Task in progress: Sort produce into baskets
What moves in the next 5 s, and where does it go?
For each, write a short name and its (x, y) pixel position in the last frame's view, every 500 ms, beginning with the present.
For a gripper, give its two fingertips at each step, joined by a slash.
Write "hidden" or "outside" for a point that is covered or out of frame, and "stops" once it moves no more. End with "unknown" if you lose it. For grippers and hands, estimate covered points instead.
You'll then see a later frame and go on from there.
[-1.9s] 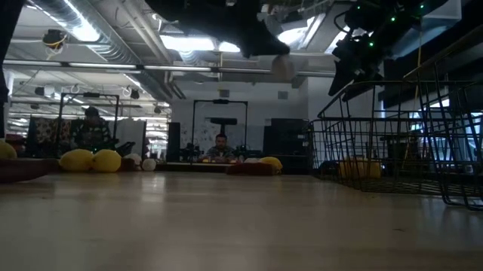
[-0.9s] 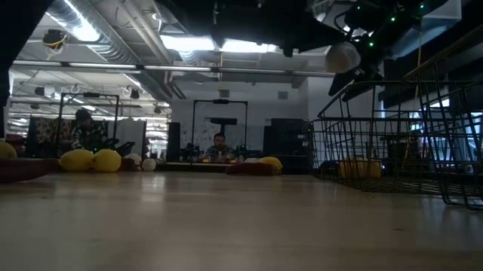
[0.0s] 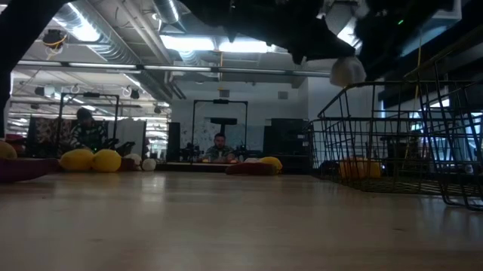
white garlic bulb: (348, 72) (348, 72) (347, 72) (346, 74) (349, 80) (353, 85) (360, 103) (369, 129) (370, 139) (368, 148) (366, 158)
robot's left gripper: (352, 51)/(353, 50) (352, 51)/(352, 50) (352, 50)/(353, 49) (352, 51)/(353, 50) (352, 51)/(353, 50) (328, 51)/(330, 48) (264, 67)/(263, 65) stops
robot's right gripper: (353, 73)/(359, 83) (378, 44)/(368, 65) (361, 57)/(353, 75) (344, 66)/(336, 84) (341, 72)/(337, 83) (344, 79)/(340, 89) (360, 105)/(357, 114) (365, 134)/(362, 141) (366, 140)/(363, 147) (366, 164)/(364, 168) (359, 169)/(357, 172)

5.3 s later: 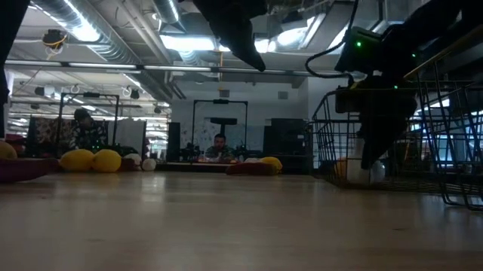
beige garlic bulb: (253, 165) (253, 165) (253, 165) (253, 165) (253, 165) (249, 165) (242, 164) stops
robot's left gripper: (263, 69)/(262, 67) (254, 76)/(253, 74) (249, 100)/(249, 99) (239, 130)/(242, 130) (231, 140)/(237, 140) (235, 154)/(241, 156) (232, 172)/(236, 174) (241, 156)/(243, 159) (255, 150)/(254, 154) (247, 163)/(246, 165) (241, 167)/(240, 168)
robot's right gripper: (361, 164)/(360, 169) (360, 119)/(358, 131) (359, 86)/(358, 99) (358, 86)/(357, 97) (357, 87)/(357, 97) (357, 88)/(357, 97) (357, 88)/(357, 97) (359, 94)/(359, 102) stops

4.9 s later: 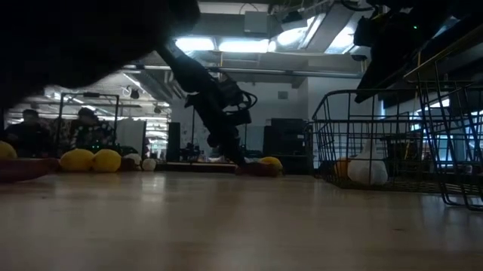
purple sweet potato: (258, 169) (249, 169) (249, 169) (250, 169) (250, 167) (254, 166) (254, 135) (260, 82) (271, 53) (276, 47) (280, 45)
robot's left gripper: (245, 166)/(244, 167) (233, 159)/(233, 159) (242, 157)/(245, 156) (243, 164)/(246, 164) (238, 165)/(241, 167) (243, 162)/(244, 163) (244, 128)/(244, 128) (245, 75)/(245, 75) (260, 49)/(260, 49) (261, 49)/(261, 48) (256, 44)/(256, 39)
robot's right gripper: (357, 93)/(357, 102) (357, 94)/(357, 102) (357, 93)/(357, 102) (356, 93)/(357, 102) (356, 93)/(357, 102) (356, 94)/(356, 101) (355, 93)/(355, 101) (324, 71)/(325, 85) (284, 38)/(284, 57) (274, 35)/(274, 45) (280, 35)/(280, 43)

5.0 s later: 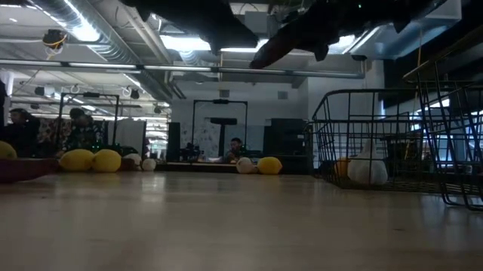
purple sweet potato: (280, 45) (318, 26) (384, 8) (438, 8) hidden hidden hidden hidden hidden hidden hidden
robot's left gripper: (256, 44)/(256, 39) (229, 58)/(226, 53) (232, 55)/(229, 51) (235, 51)/(232, 47) (235, 51)/(232, 47) (235, 51)/(231, 48) (235, 51)/(231, 48) (234, 52)/(230, 49) (227, 63)/(223, 61) (230, 79)/(230, 77) (238, 98)/(244, 96)
robot's right gripper: (280, 35)/(280, 43) (316, 12)/(313, 24) outside outside outside outside outside outside (349, 37)/(347, 38) (340, 64)/(337, 60) (339, 65)/(340, 64)

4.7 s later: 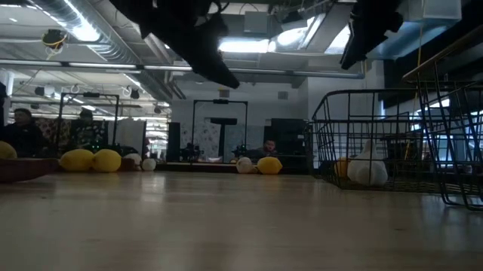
beige garlic bulb: (246, 166) (246, 166) (246, 166) (243, 166) (239, 166) (237, 166) (237, 166) (237, 161) (244, 138) (266, 102) (287, 66)
robot's left gripper: (238, 87)/(239, 85) (238, 109)/(249, 107) (239, 137)/(251, 136) (241, 157)/(253, 157) (237, 164)/(249, 164) (240, 154)/(248, 154) (236, 165)/(242, 165) (237, 169)/(240, 169) (243, 131)/(246, 130) (267, 81)/(268, 77) (297, 60)/(297, 55)
robot's right gripper: (343, 68)/(343, 64) (338, 66)/(339, 65) (336, 64)/(338, 64) (335, 63)/(337, 63) (335, 63)/(337, 63) (335, 63)/(337, 63) (335, 63)/(337, 63) (335, 63)/(337, 63) (332, 64)/(335, 64) (324, 69)/(327, 69) (314, 53)/(314, 57)

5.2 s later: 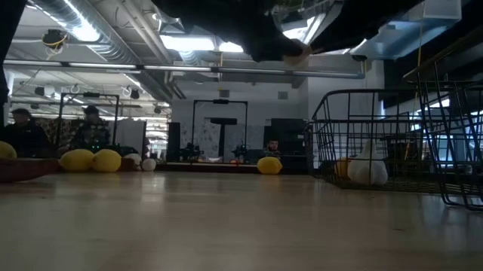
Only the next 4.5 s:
beige garlic bulb: (296, 52) (295, 50) (294, 50) (305, 50) (361, 68) (380, 96) (393, 123) (386, 144) (388, 161) (392, 166)
robot's left gripper: (300, 55)/(300, 50) (300, 54)/(301, 48) (299, 57)/(300, 50) (277, 75)/(274, 68) (273, 86)/(270, 79) stops
robot's right gripper: (312, 47)/(311, 53) (307, 50)/(307, 53) (307, 52)/(307, 52) (317, 50)/(317, 51) (377, 65)/(376, 66) (407, 93)/(407, 94) (406, 120)/(406, 120) (396, 139)/(397, 140) (397, 155)/(398, 156) (396, 161)/(397, 162)

